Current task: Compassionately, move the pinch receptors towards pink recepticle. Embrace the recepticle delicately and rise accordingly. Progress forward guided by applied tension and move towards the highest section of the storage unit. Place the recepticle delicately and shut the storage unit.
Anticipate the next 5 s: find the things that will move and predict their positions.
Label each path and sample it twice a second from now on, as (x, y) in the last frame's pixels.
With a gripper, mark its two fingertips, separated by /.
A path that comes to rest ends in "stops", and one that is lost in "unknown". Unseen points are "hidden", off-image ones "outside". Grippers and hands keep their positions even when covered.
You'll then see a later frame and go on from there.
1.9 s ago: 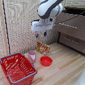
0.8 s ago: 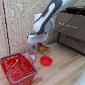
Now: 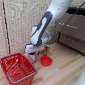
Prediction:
pink pitcher cup: (32, 57) (32, 57) (31, 56) (31, 50) (32, 42) (32, 34) (36, 23) (41, 12) (44, 6) hidden hidden
gripper: (38, 55)/(32, 56) (37, 56)/(33, 57) (35, 55)/(35, 55) (35, 49)/(34, 49) (35, 42)/(35, 42) (36, 33)/(36, 33) (41, 22)/(41, 22) (45, 10)/(45, 10) (51, 2)/(51, 2) outside outside

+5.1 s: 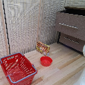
pink pitcher cup: hidden hidden (70, 0) (77, 1) (80, 3) (80, 6) hidden hidden hidden hidden hidden
gripper: outside outside outside outside outside outside outside/(83, 6) outside/(79, 2) outside/(74, 0) outside outside/(69, 1)

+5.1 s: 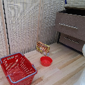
brown fabric drawer with metal handle: (71, 24) (71, 24) (71, 24) (71, 24) (71, 24) (71, 24) (71, 24) (71, 24) (71, 24) (72, 23) (74, 22)
gripper: outside/(68, 2) outside/(65, 5) (74, 0)/(64, 8) (72, 4)/(64, 13) (70, 10)/(64, 19) (67, 14)/(63, 23) (67, 17)/(64, 26) (67, 20)/(64, 28) (68, 22)/(65, 30) (69, 22)/(67, 27) (70, 23)/(70, 24)

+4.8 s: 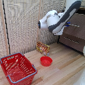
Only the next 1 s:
brown fabric drawer with metal handle: (73, 23) (75, 21) (77, 20)
gripper: (69, 23)/(69, 25) (73, 21)/(73, 22) (76, 20)/(75, 21)

